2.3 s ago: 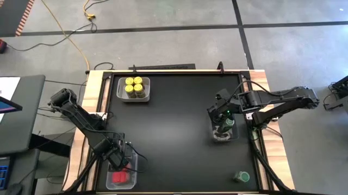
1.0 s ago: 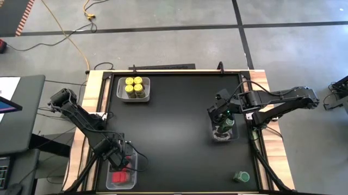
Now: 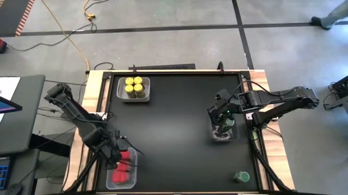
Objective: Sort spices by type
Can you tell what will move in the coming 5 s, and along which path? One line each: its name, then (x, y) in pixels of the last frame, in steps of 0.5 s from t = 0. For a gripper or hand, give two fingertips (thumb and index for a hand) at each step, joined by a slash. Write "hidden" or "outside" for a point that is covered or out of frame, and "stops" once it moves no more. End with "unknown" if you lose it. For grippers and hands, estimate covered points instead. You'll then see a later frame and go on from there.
robot's left gripper: (120, 148)/(119, 159) (131, 135)/(130, 146) (146, 128)/(145, 140) (148, 133)/(146, 144) (146, 137)/(142, 148) stops
robot's right gripper: (207, 109)/(216, 103) (207, 109)/(216, 104) (203, 111)/(210, 102) (214, 135)/(220, 124) (229, 164)/(235, 152) (246, 178)/(251, 165) (243, 187)/(248, 173) (243, 185)/(248, 172) (243, 184)/(248, 171) (240, 183)/(245, 171) (240, 182)/(245, 171)

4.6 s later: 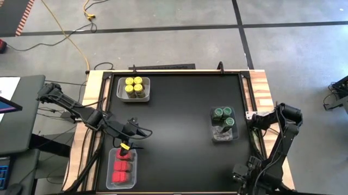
green-capped spice jar: (240, 177) (240, 176) (236, 174) (226, 161) (220, 146) (219, 133) (219, 130) (218, 130) (218, 130) stops
robot's right gripper: (240, 183)/(245, 171) (240, 182)/(244, 172) (239, 181)/(241, 173) (222, 170)/(224, 161) (214, 142)/(215, 134) (220, 128)/(219, 120) (221, 128)/(220, 121) (220, 129)/(219, 122) stops

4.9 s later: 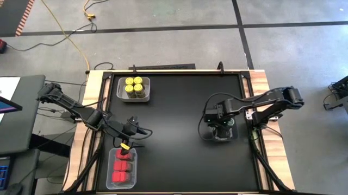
robot's left gripper: (147, 135)/(144, 146) (147, 135)/(144, 146) (147, 135)/(144, 146) (147, 135)/(144, 146) (151, 122)/(151, 132) (153, 111)/(152, 121) (140, 108)/(140, 118) (137, 112)/(136, 122) (139, 116)/(138, 125) stops
robot's right gripper: (219, 129)/(218, 122) (219, 129)/(218, 122) (220, 130)/(219, 121) (221, 128)/(221, 118) (229, 124)/(230, 115) (237, 124)/(239, 115) (234, 120)/(236, 111) (232, 120)/(234, 111) (232, 118)/(234, 109) (220, 119)/(222, 110) (214, 120)/(214, 111)

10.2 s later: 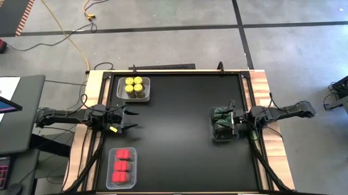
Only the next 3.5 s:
human hand: outside outside outside (0, 192)/(5, 186) (3, 194)/(10, 186) (5, 194)/(13, 189) stops

